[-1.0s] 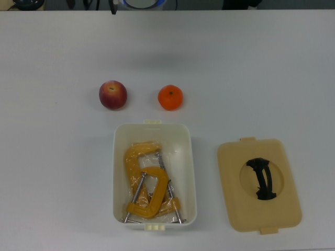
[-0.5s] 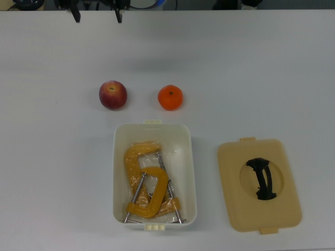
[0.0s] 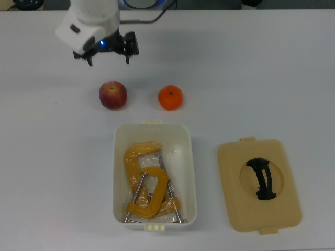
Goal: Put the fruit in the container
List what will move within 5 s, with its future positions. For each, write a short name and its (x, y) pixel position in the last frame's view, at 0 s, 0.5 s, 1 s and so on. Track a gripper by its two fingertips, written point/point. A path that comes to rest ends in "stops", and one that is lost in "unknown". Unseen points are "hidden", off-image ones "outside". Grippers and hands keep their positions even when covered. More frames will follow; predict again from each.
red apple: (113, 95) (113, 95) (113, 95) (108, 89) (109, 100) (141, 140) (161, 160) (172, 162) stops
orange tangerine: (171, 98) (171, 98) (171, 98) (171, 98) (171, 98) (171, 98) (171, 98) (171, 98) (171, 98) (169, 100) (158, 111)
gripper: (92, 63)/(126, 61) (95, 88)/(126, 85) (98, 91)/(127, 87) (96, 89)/(122, 87) (88, 89)/(120, 88) (109, 128)/(146, 130) (132, 110)/(167, 111) (154, 99)/(183, 95) (158, 98)/(185, 93) (157, 98)/(182, 94) (142, 110)/(173, 109)

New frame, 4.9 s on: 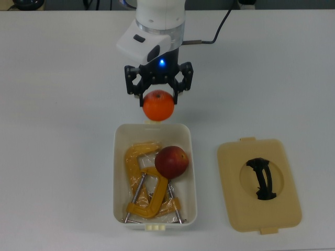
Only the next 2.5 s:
orange tangerine: (159, 106) (154, 144) (133, 153) stops
gripper: (143, 105)/(173, 103) (138, 128)/(175, 128) (132, 95)/(168, 99) (113, 29)/(151, 34) (97, 6)/(135, 10) (94, 6)/(132, 11)

